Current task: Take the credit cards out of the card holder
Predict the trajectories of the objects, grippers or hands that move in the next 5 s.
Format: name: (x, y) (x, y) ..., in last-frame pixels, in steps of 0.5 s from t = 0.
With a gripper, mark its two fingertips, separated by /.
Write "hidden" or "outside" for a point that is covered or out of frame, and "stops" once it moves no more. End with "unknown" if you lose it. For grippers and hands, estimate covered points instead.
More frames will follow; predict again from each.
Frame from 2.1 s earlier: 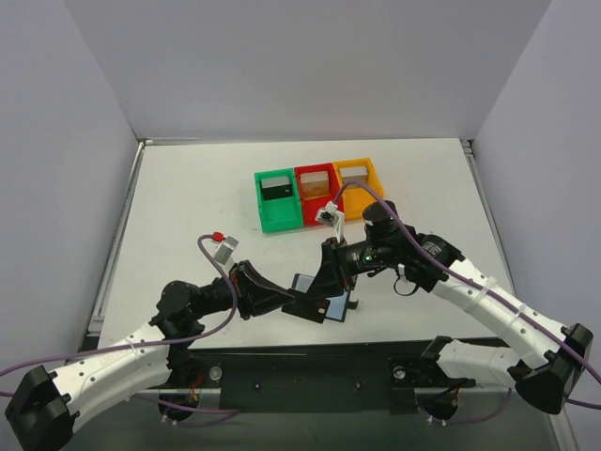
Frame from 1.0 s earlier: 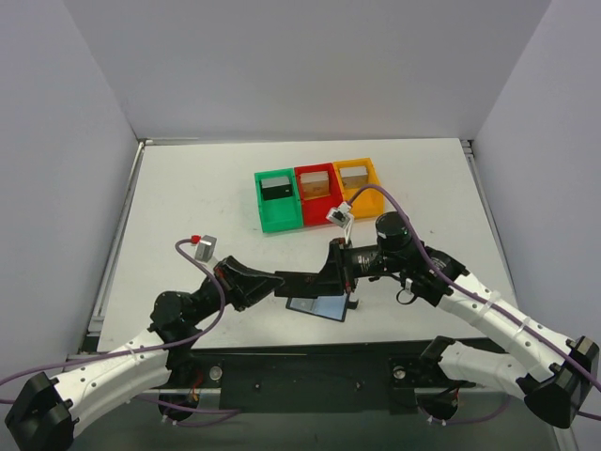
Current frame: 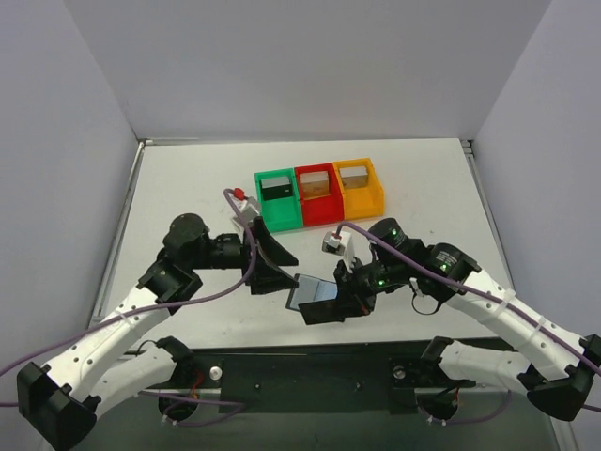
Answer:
black credit card: (321, 312) (322, 313) (324, 314) (324, 314) (323, 313) (305, 275) (284, 222) (281, 200) stops
robot's left gripper: (298, 261)/(299, 282) (318, 298)/(316, 316) (322, 299)/(322, 310) (324, 301)/(323, 305) (323, 304)/(323, 306) (300, 264)/(300, 264) (281, 213)/(281, 213) (282, 200)/(282, 200) (282, 188)/(282, 188) (279, 198)/(279, 198) (283, 195)/(283, 195)
robot's right gripper: (331, 315)/(331, 315) (333, 319)/(333, 319) (333, 319)/(333, 319) (332, 319)/(332, 319) (332, 319)/(332, 319) (338, 304)/(347, 291) (351, 301)/(360, 291) (350, 301)/(358, 292) (349, 307)/(357, 299) (346, 305)/(354, 297) (345, 303)/(353, 296)

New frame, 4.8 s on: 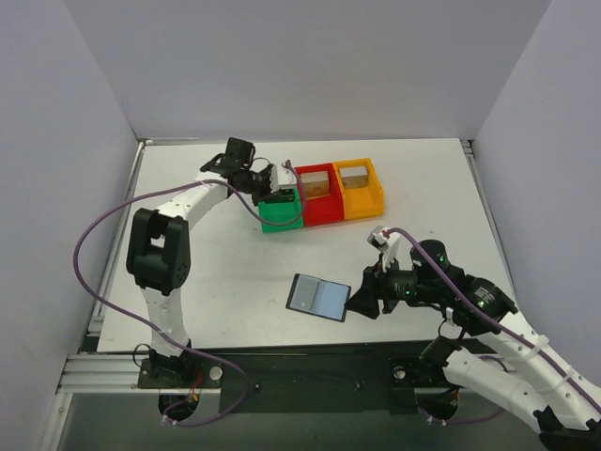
robot's left gripper: (282, 197)/(282, 197) (281, 202)/(281, 202) (281, 197)/(281, 197) (280, 191)/(280, 191) (279, 191)/(279, 192) (278, 191)/(279, 194) (277, 188)/(279, 192) (277, 187)/(279, 192) (276, 182)/(278, 187) (273, 165)/(276, 170) (275, 187)/(301, 207)
robot's right gripper: (346, 304)/(353, 296) (344, 302)/(352, 295) (339, 298)/(347, 292) (337, 297)/(345, 291) (336, 296)/(344, 290) (335, 297)/(343, 291) (334, 297)/(342, 291) (333, 296)/(341, 290) (333, 297)/(341, 291) (332, 297)/(341, 291) (339, 294)/(350, 291)

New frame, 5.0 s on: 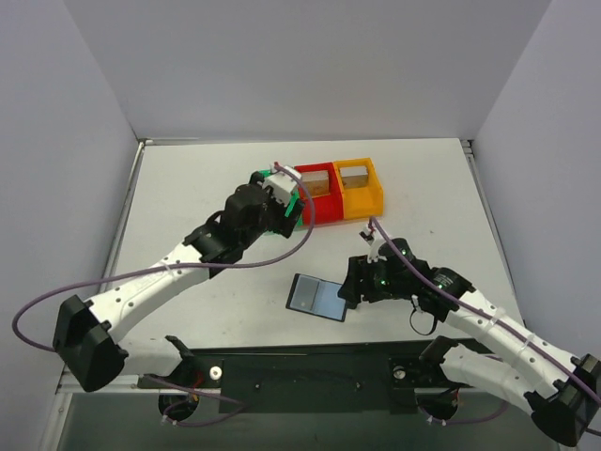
robot's left gripper: (271, 194)/(298, 211) (263, 272)/(285, 274) (289, 289)/(304, 290) (291, 289)/(306, 291) (292, 291)/(308, 292) (294, 294)/(309, 295) (307, 295)/(321, 297) (325, 299)/(338, 302) (298, 278)/(318, 280) (284, 299)/(308, 295) (286, 294)/(309, 291)
robot's right gripper: (339, 294)/(352, 291) (338, 292)/(366, 291) (324, 297)/(338, 297) (340, 310)/(343, 310) stops

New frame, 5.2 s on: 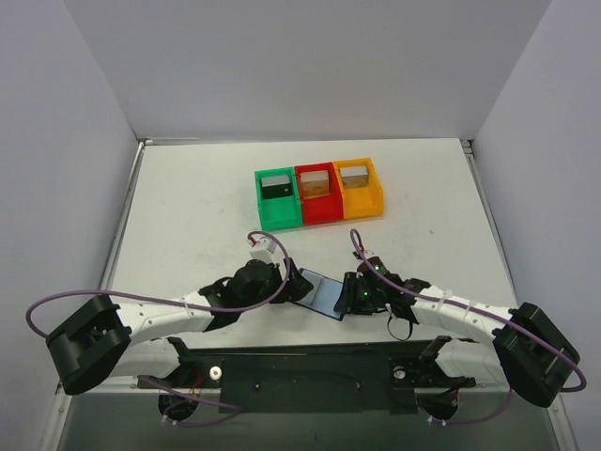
robot's left gripper: (290, 287)/(313, 285) (293, 291)/(316, 290) (302, 292)/(324, 292) (319, 296)/(339, 297) (330, 302)/(348, 306) (334, 307)/(352, 312) (336, 306)/(353, 312) (355, 308)/(370, 315) (366, 298)/(379, 313) (289, 283)/(308, 284) (303, 290)/(312, 290)
robot's right gripper: (337, 308)/(343, 309) (336, 309)/(342, 309) (337, 309)/(342, 309) (336, 306)/(353, 309) (351, 299)/(369, 304) (354, 281)/(374, 289) (335, 269)/(355, 274) (355, 262)/(374, 269) (360, 267)/(380, 275) (347, 274)/(363, 277) (326, 289)/(330, 290)

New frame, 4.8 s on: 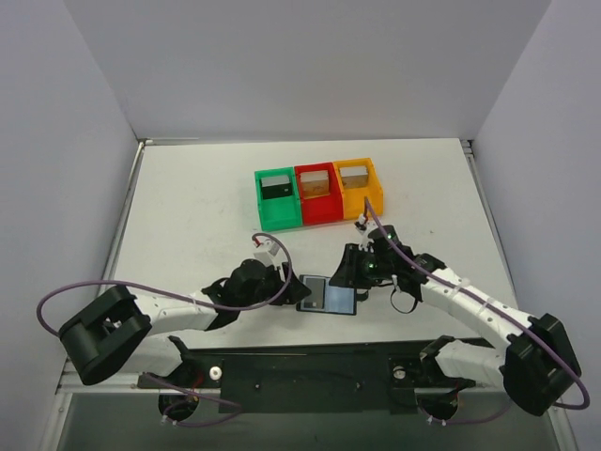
robot's left gripper: (296, 290)/(311, 290) (305, 292)/(312, 291) (307, 294)/(310, 294) (308, 294)/(308, 294) (312, 293)/(312, 293) (307, 286)/(308, 286) (302, 292)/(304, 292) (304, 294)/(308, 294) (311, 294)/(313, 294) stops
robot's right gripper: (331, 283)/(337, 284) (323, 289)/(327, 290) (321, 290)/(325, 291) (320, 292)/(325, 294) (319, 292)/(324, 294) (318, 293)/(324, 294) (317, 292)/(325, 294) (317, 292)/(325, 294) (320, 292)/(328, 294) (327, 295)/(331, 296) (331, 296)/(332, 296)

